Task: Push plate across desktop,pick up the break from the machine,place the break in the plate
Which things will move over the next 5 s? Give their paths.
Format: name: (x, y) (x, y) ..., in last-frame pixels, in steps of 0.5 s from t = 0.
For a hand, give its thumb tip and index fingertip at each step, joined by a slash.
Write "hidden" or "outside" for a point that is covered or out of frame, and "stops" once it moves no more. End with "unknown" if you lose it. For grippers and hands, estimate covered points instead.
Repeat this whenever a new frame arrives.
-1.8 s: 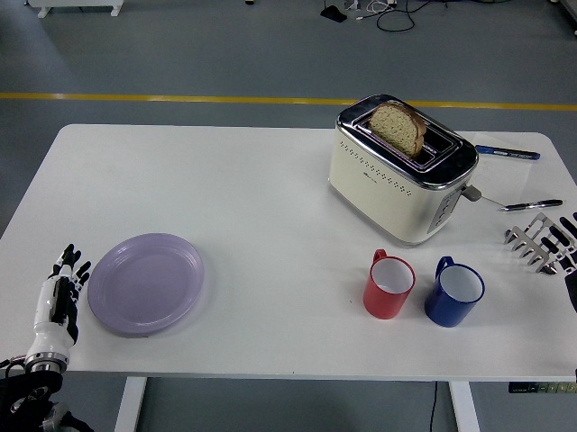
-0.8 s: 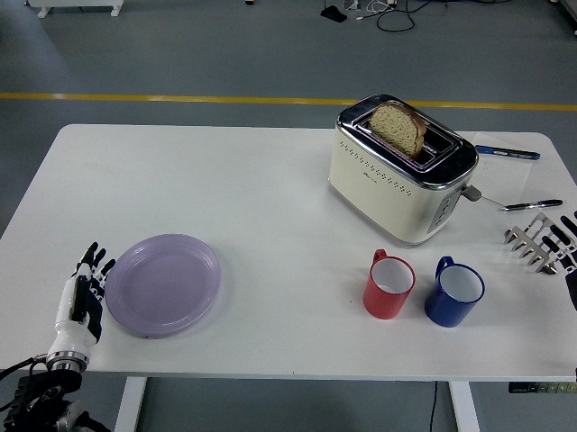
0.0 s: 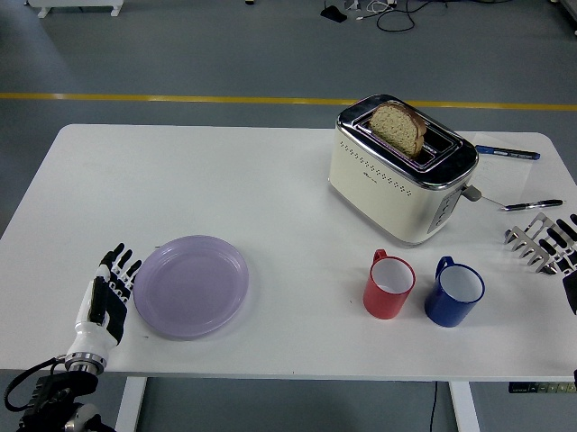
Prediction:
purple plate: (191, 286) (213, 290) (237, 294) (257, 299) (274, 303) (288, 308) (298, 311) stops
left robot hand: (111, 253)/(122, 244) (131, 255)/(145, 246) (148, 256)/(167, 248) (164, 256)/(185, 249) (179, 258)/(202, 251) (192, 258)/(217, 251) (193, 258)/(220, 253) (154, 244)/(180, 238) (96, 241)/(123, 233) (17, 225)/(46, 213) (22, 220)/(51, 208)
right robot hand: (575, 226)/(571, 215) (575, 224)/(572, 213) (575, 223)/(573, 212) (575, 222)/(573, 212) (575, 222)/(573, 212) (575, 223)/(571, 212) (575, 223)/(569, 212) (573, 200)/(563, 184) (534, 130)/(526, 97) (439, 103)/(452, 71) (397, 110)/(407, 73)

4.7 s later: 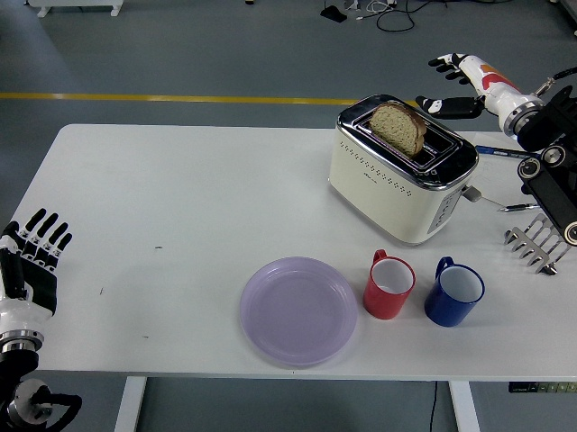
slice of bread: (395, 142) (395, 142) (395, 142) (395, 142) (395, 143) (393, 143) (393, 122) (400, 65) (357, 110) (292, 235) (287, 278)
left robot hand: (15, 222)/(44, 210) (26, 219)/(55, 207) (45, 218)/(73, 206) (58, 217)/(86, 206) (60, 216)/(88, 205) (58, 215)/(86, 204) (54, 217)/(81, 206) (45, 224)/(73, 213) (47, 231)/(74, 218) (51, 230)/(78, 217) (54, 230)/(82, 218)
right robot hand: (417, 99)/(428, 63) (383, 117)/(393, 80) (380, 127)/(390, 96) (387, 123)/(398, 101) (393, 125)/(402, 105) (393, 126)/(398, 107) (385, 103)/(388, 84) (386, 41)/(390, 21) (351, 79)/(356, 58) (292, 201)/(300, 183) (286, 247)/(290, 231)

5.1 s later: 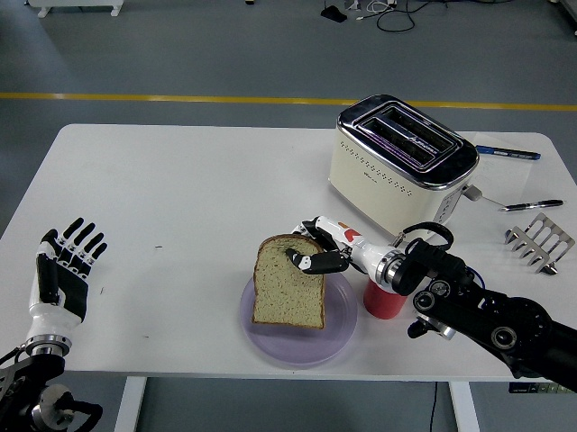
slice of bread: (289, 282) (297, 294) (301, 302) (300, 305) stops
left robot hand: (55, 230)/(82, 219) (56, 229)/(83, 217) (56, 229)/(82, 217) (54, 229)/(81, 217) (47, 227)/(74, 215) (12, 218)/(40, 204) (6, 221)/(35, 208) (6, 221)/(35, 207) (19, 217)/(46, 203) (19, 211)/(49, 198) (16, 211)/(49, 201)
right robot hand: (288, 252)/(291, 236) (293, 266)/(297, 247) (294, 274)/(294, 255) (293, 279)/(284, 244) (277, 228)/(272, 175) (337, 118)/(332, 68) outside (575, 200)/(572, 186) (575, 203)/(575, 188) (575, 212)/(575, 196) (575, 220)/(575, 204)

